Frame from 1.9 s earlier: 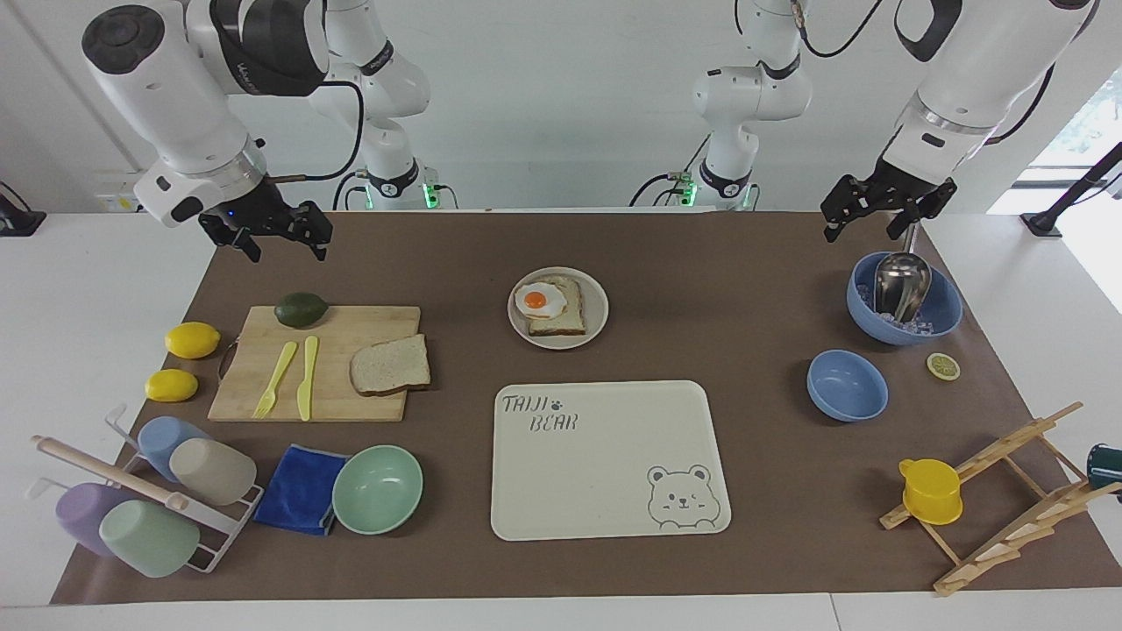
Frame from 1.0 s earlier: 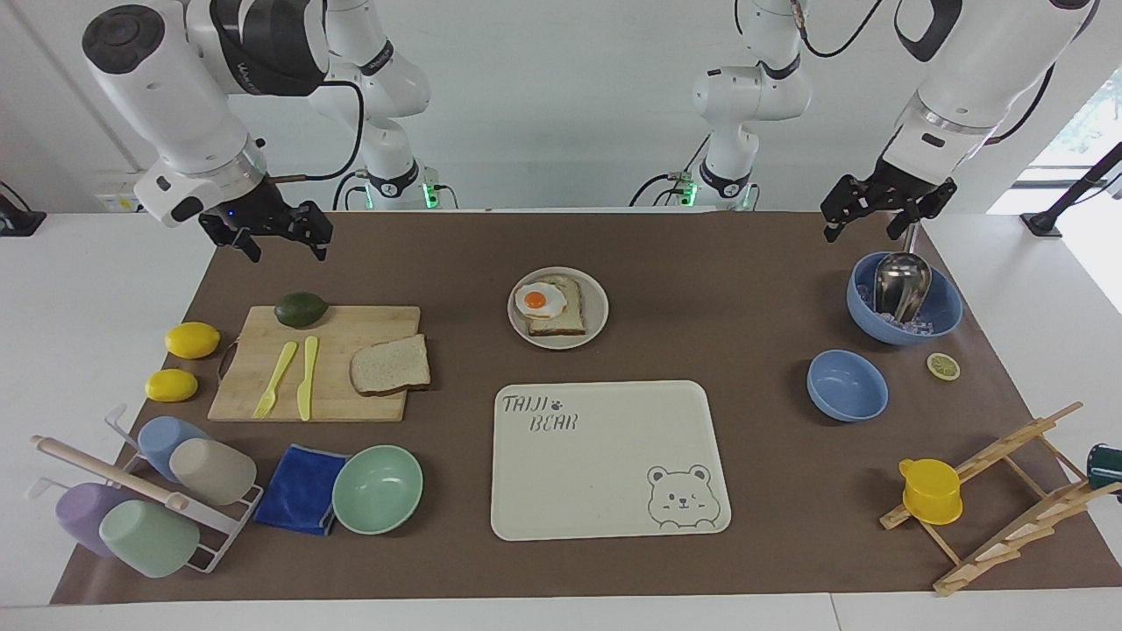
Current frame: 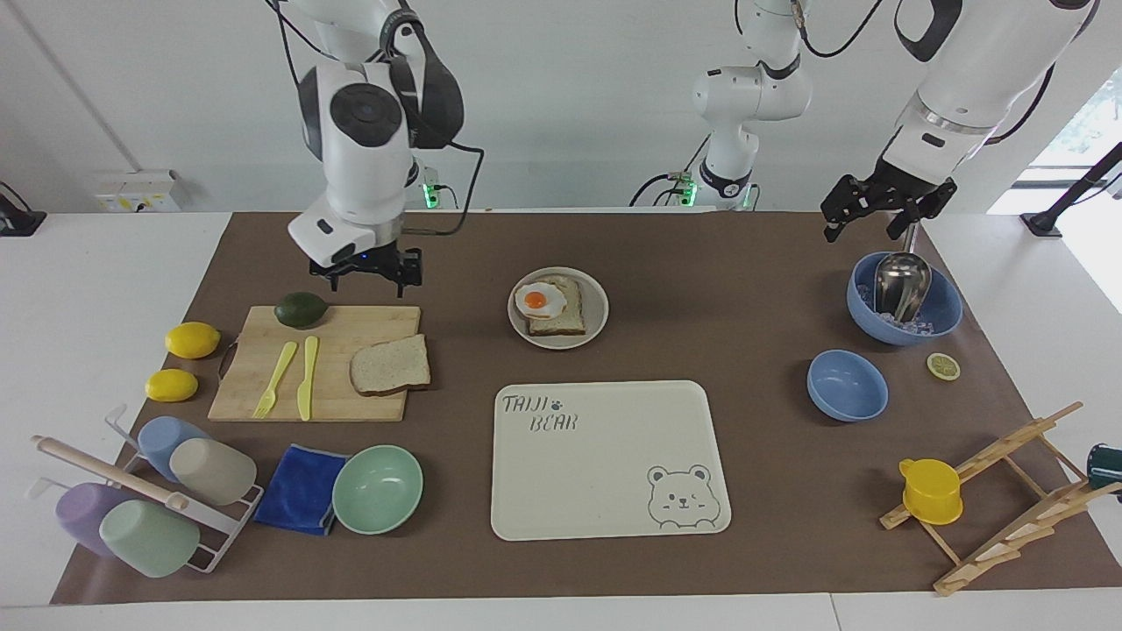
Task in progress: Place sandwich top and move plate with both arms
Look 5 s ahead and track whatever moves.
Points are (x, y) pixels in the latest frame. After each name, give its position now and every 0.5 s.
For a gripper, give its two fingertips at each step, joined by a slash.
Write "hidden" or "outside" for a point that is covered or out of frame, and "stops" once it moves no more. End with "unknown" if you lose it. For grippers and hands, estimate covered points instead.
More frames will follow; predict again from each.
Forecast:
plain bread slice: (391, 365) (391, 365) (391, 365) (391, 365) (391, 365) (389, 366) (385, 368) (402, 358) (456, 334) (510, 314) (537, 302)
robot's right gripper: (338, 287)/(397, 293) (413, 332)/(461, 342) (411, 344)/(456, 355) (402, 346)/(445, 355) (398, 344)/(432, 352) (399, 347)/(429, 353) (405, 353)/(416, 355) (419, 345)/(424, 346) (471, 312)/(474, 313) (541, 292)/(544, 293) (553, 279)/(556, 280)

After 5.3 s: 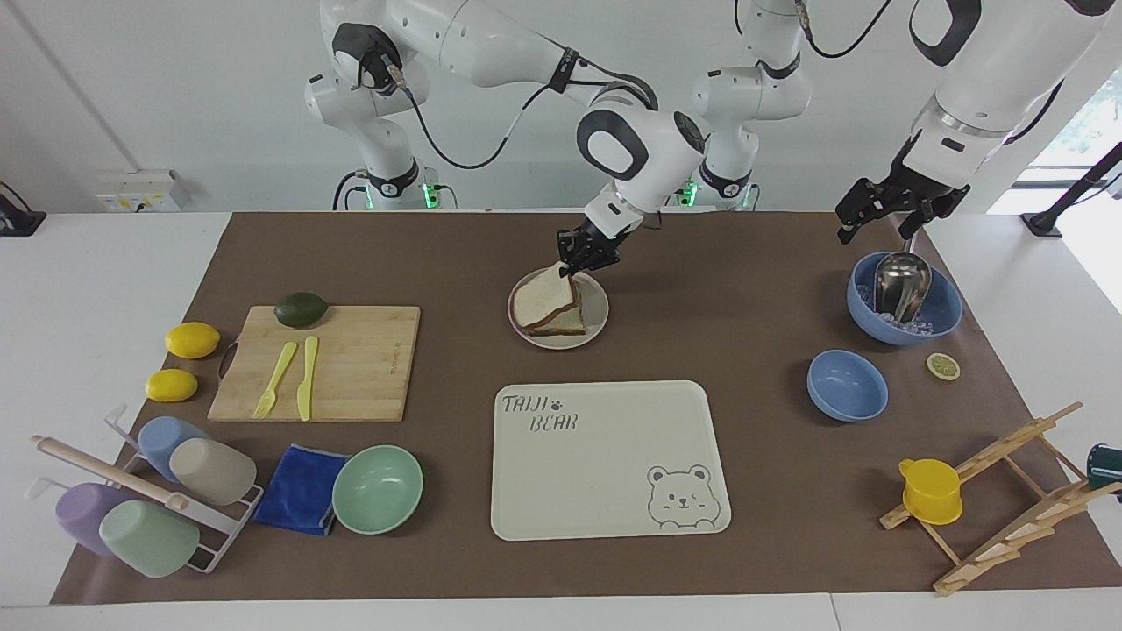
robot's left gripper: (847, 238)/(904, 234) (848, 240)/(905, 235) (848, 241)/(904, 237) (835, 251)/(890, 247) (752, 273)/(803, 270) (685, 278)/(733, 278) (650, 289)/(696, 290) (630, 297)/(675, 298) (607, 307)/(645, 308) (597, 311)/(630, 312) (595, 311)/(614, 312)
robot's right gripper: (562, 275)/(566, 276) (573, 280)/(579, 281) (580, 287)/(605, 291) (540, 281)/(572, 286) (481, 284)/(516, 288) (394, 302)/(439, 303) (316, 282)/(374, 288) (283, 256)/(339, 264) (280, 230)/(335, 237) (272, 234)/(327, 242) (258, 241)/(314, 248)

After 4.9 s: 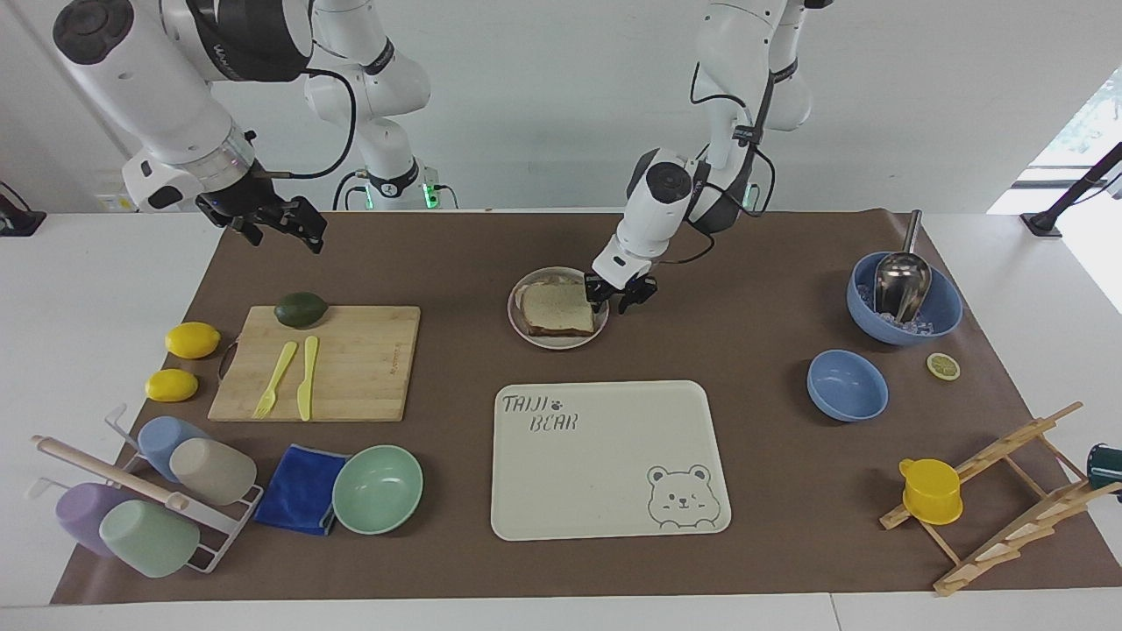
plain bread slice: (558, 307) (559, 308) (560, 315) (571, 328) (589, 368) (612, 436) (621, 460) stops
round beige plate: (558, 308) (558, 310) (561, 316) (571, 327) (586, 365) (607, 433) (616, 459) stops
bread slice with fried egg: (552, 305) (554, 308) (556, 314) (565, 325) (580, 362) (600, 428) (609, 454) stops
robot's left gripper: (594, 311)/(617, 312) (601, 311)/(603, 311) (604, 314)/(606, 314) (618, 315)/(620, 315) (642, 347)/(644, 347) (657, 414)/(659, 413) (666, 440)/(668, 440) (661, 439)/(677, 437) (709, 434)/(753, 427) (789, 361)/(842, 354) (840, 255)/(896, 251)

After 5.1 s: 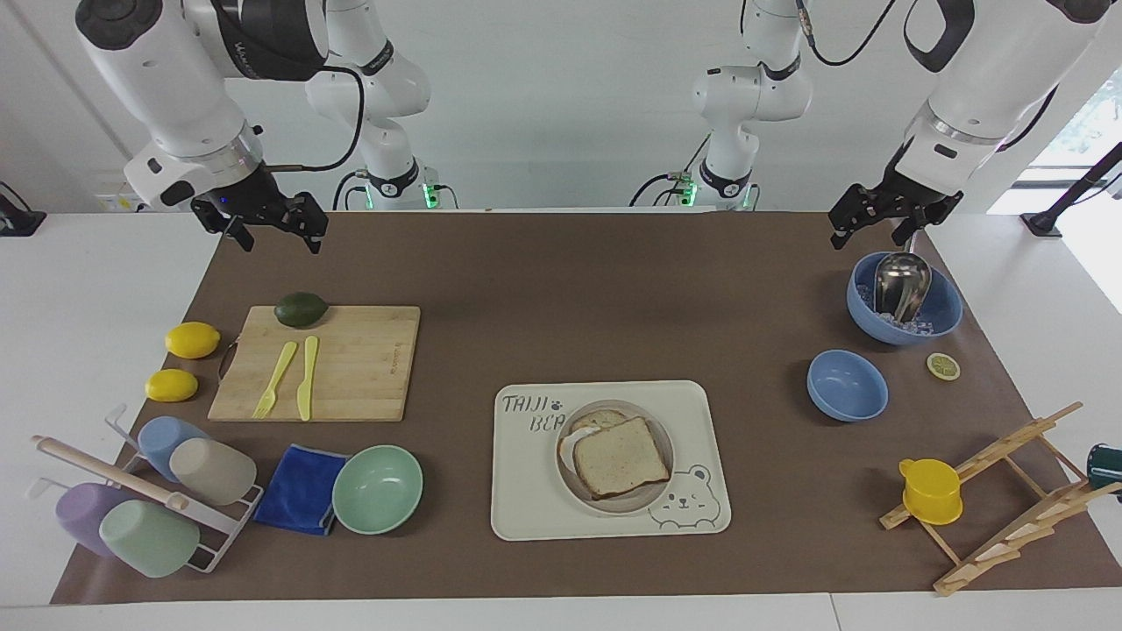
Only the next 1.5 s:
robot's left gripper: (840, 246)/(897, 243) (805, 235)/(862, 234) (824, 235)/(881, 232) (823, 232)/(881, 230)

